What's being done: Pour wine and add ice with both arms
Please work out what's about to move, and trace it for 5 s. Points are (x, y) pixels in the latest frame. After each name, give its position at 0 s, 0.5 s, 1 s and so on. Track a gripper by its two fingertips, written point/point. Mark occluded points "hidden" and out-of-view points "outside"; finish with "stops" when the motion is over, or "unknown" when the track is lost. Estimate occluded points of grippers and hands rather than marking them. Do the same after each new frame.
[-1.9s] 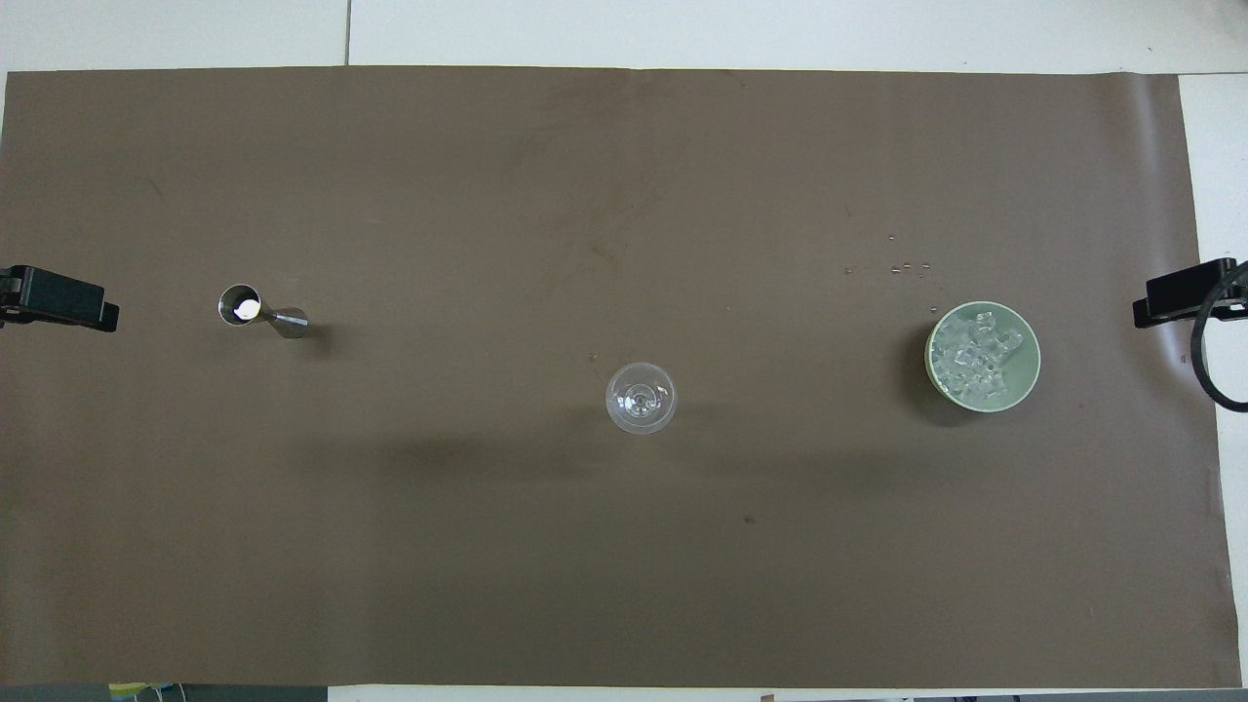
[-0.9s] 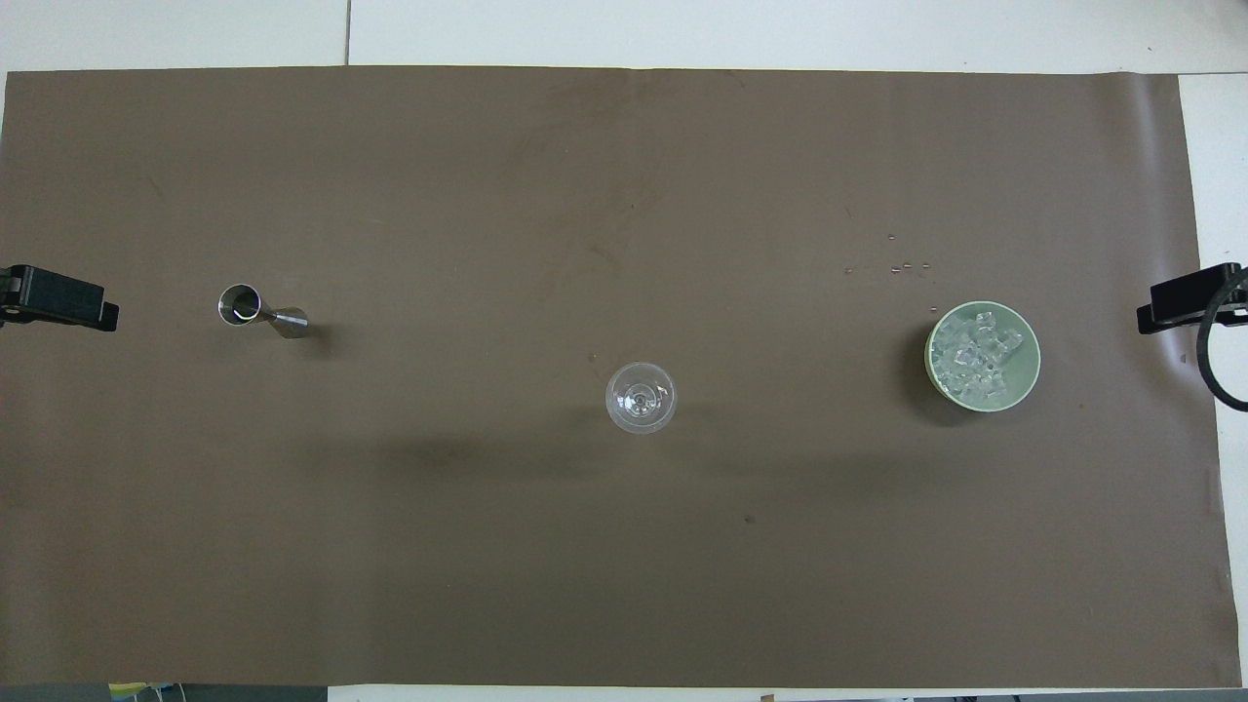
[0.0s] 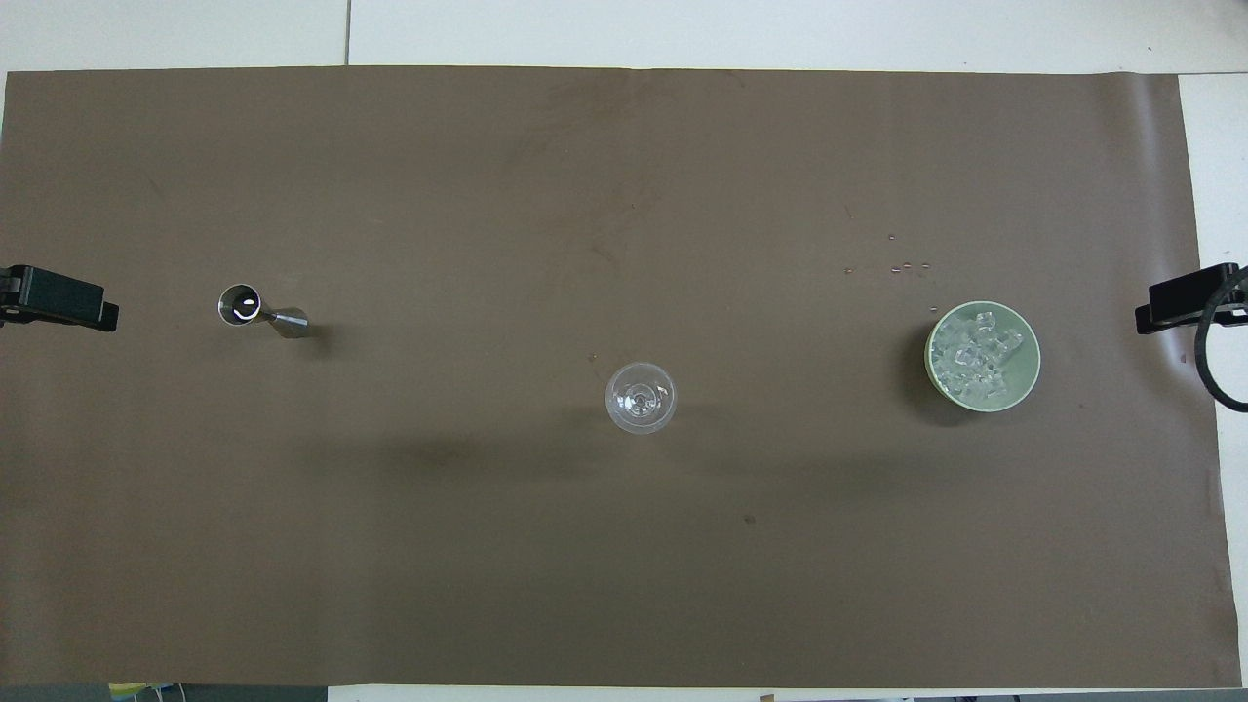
robot's left gripper: (104, 318)/outside (111, 314)/(6, 311) (165, 250)/(73, 253) (201, 212)/(126, 251) (183, 181)/(150, 252) (196, 205)/(184, 275) (210, 240)/(208, 309) (203, 278)/(210, 345) (222, 303)/(241, 369) (243, 290)/(273, 349) (255, 291)/(285, 349)

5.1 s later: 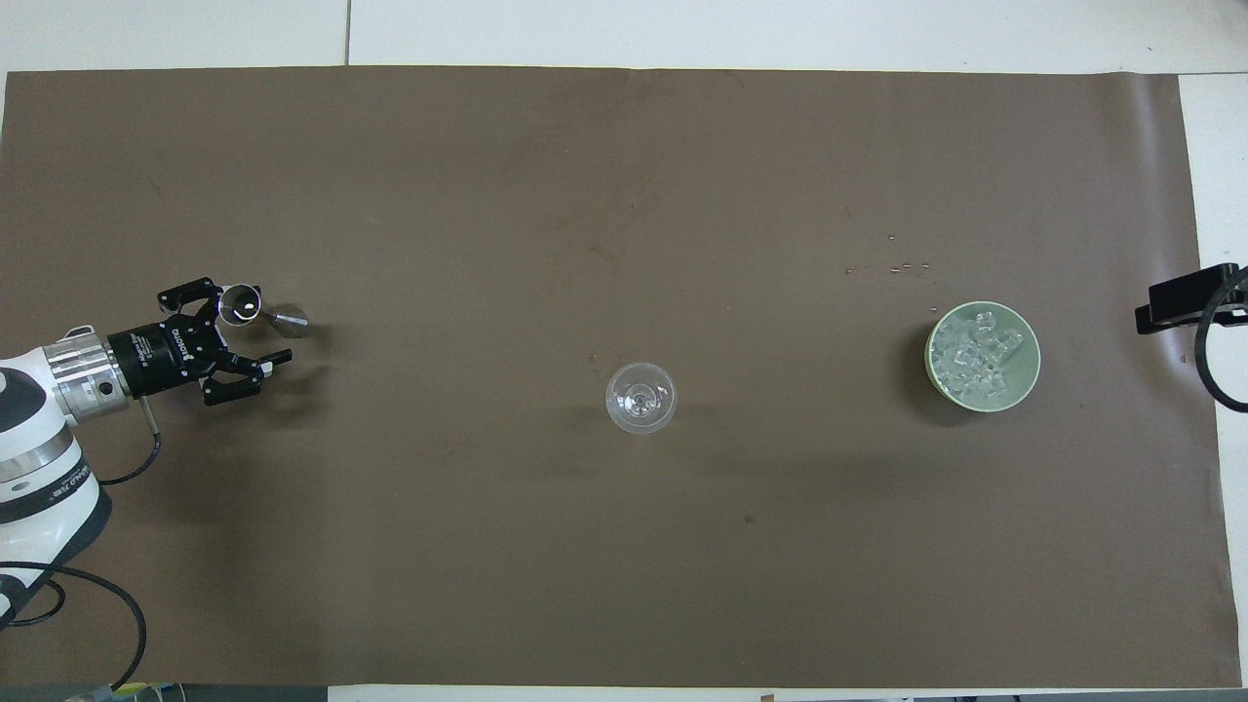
steel jigger: (261, 312) (263, 316) (261, 310) (254, 286) (300, 297) (417, 338) (514, 355) (563, 367) (594, 378) (608, 388) (613, 400)
robot's left gripper: (256, 291)/(286, 349) (273, 302)/(288, 331) (273, 302)/(281, 316) (259, 274)/(268, 290) (308, 283)/(316, 302) (421, 331)/(426, 352) (509, 353)/(514, 374) (549, 359)/(553, 380) (574, 367)/(576, 388) (578, 369)/(579, 390) (581, 387)/(578, 406)
robot's right gripper: outside/(1147, 320) outside/(1147, 320) outside/(1147, 320) outside/(1147, 320) outside/(1147, 320) outside/(1147, 320) outside/(1148, 320) outside/(1147, 320) outside/(1141, 322) (1195, 340)/(1095, 339) (1128, 359)/(1037, 360)

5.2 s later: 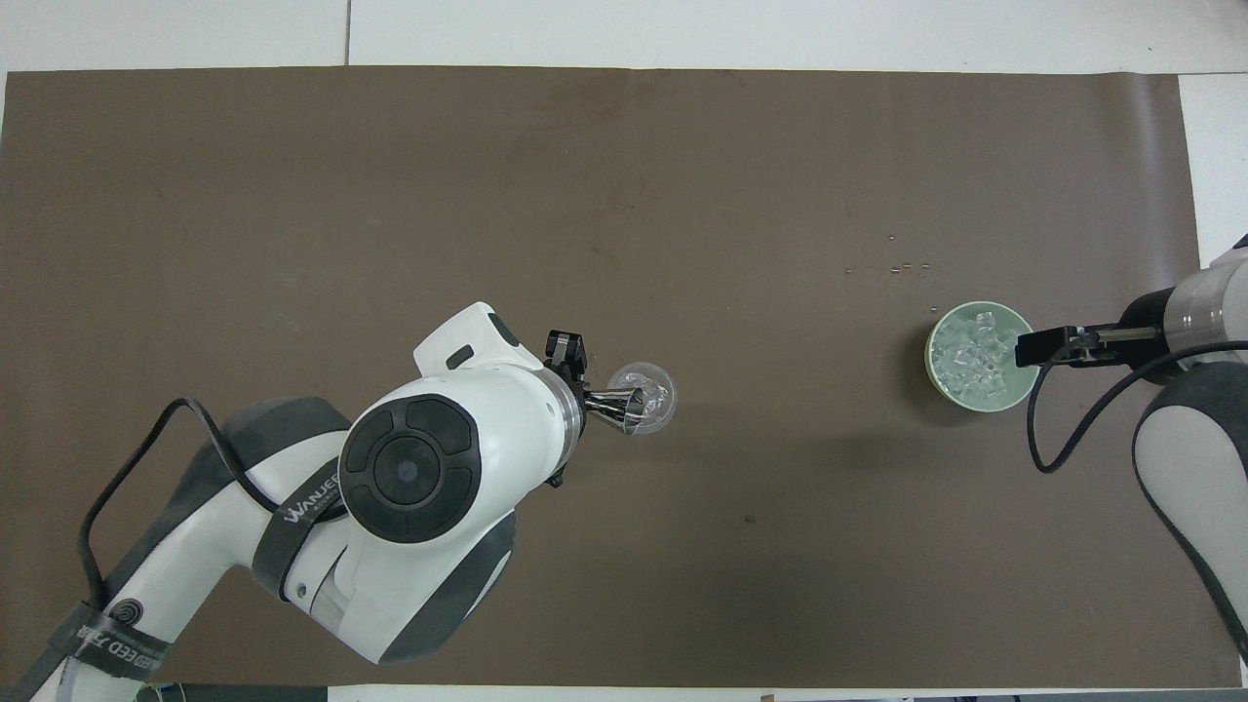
steel jigger: (614, 404) (614, 403) (613, 400) (618, 397) (611, 383) (553, 332) (409, 282) (299, 268) (272, 274) (256, 285) (259, 288)
robot's left gripper: (579, 384)/(577, 404) (579, 377)/(574, 397) (577, 371)/(570, 390) (584, 368)/(577, 388) (575, 356)/(571, 377) (543, 317)/(542, 338) (392, 264)/(394, 286) (293, 268)/(296, 287) (279, 267)/(284, 284) (257, 277)/(263, 291) (269, 283)/(276, 297)
robot's right gripper: (1114, 355)/(1024, 356) (1057, 333)/(978, 333) (1019, 346)/(959, 345) (1008, 349)/(951, 347) (1001, 357)/(946, 355) (1006, 356)/(955, 354) (1002, 357)/(955, 354) (998, 358)/(955, 356) (995, 359)/(956, 357) stops

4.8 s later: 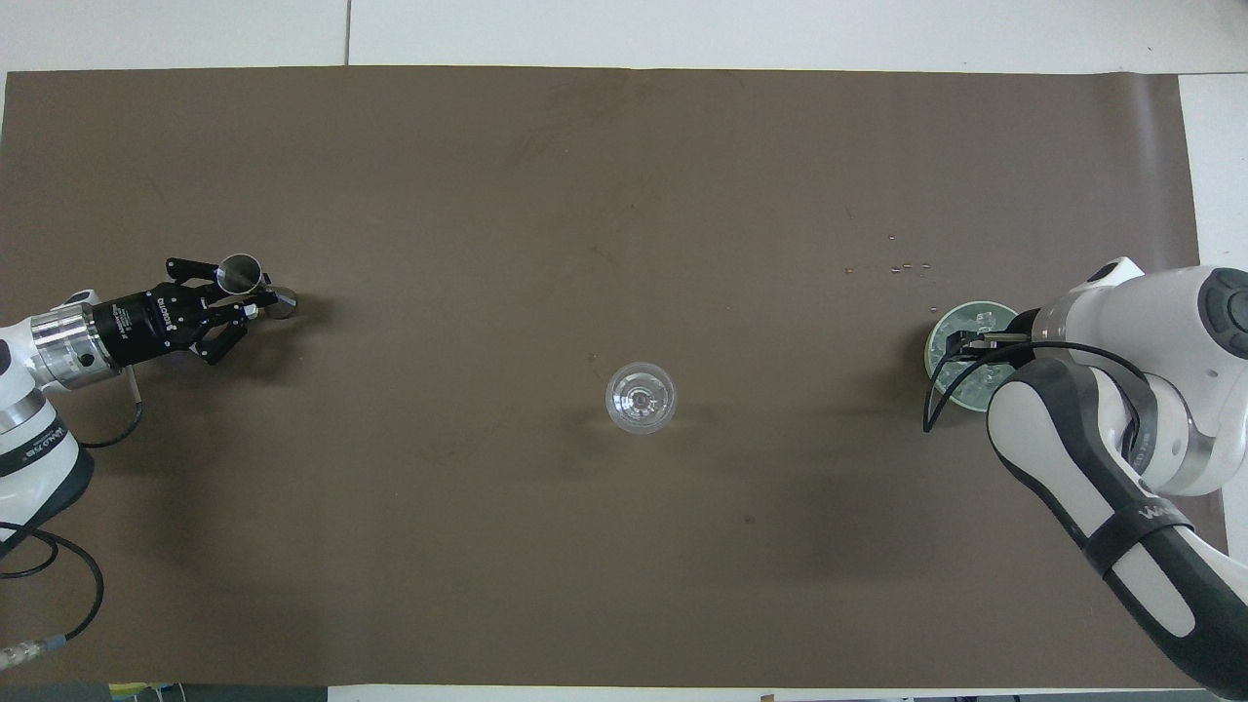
robot's left gripper: (265, 279)/(271, 293) (264, 280)/(276, 306) (212, 288)/(234, 354) (145, 265)/(134, 337) (100, 205)/(57, 273) (171, 212)/(94, 254) (202, 269)/(107, 282) (187, 307)/(84, 314) (157, 327)/(48, 329) (154, 320)/(49, 324) (146, 319)/(40, 320)
robot's right gripper: (987, 355)/(949, 352) (982, 360)/(951, 358) (976, 362)/(955, 360) (974, 361)/(957, 360) (975, 359)/(958, 357) (979, 344)/(961, 343) (912, 316)/(890, 315) (714, 354)/(689, 355) (638, 385)/(615, 386) (645, 387)/(623, 387) (650, 394)/(620, 393)

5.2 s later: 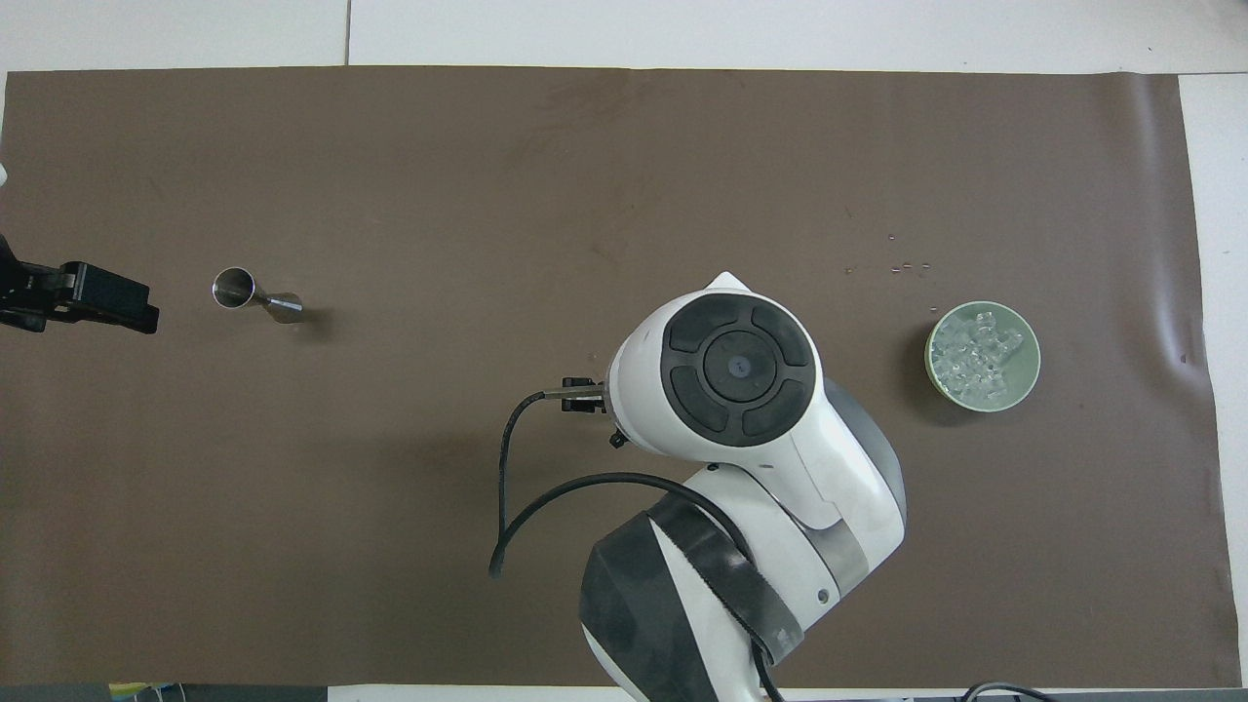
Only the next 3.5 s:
robot's right gripper: (655, 398)/(612, 397) (692, 375)/(640, 371) (932, 305)/(847, 287) (1191, 315)/(1087, 303) outside/(1156, 323) outside/(1196, 327) outside/(1201, 318) outside/(1202, 317)

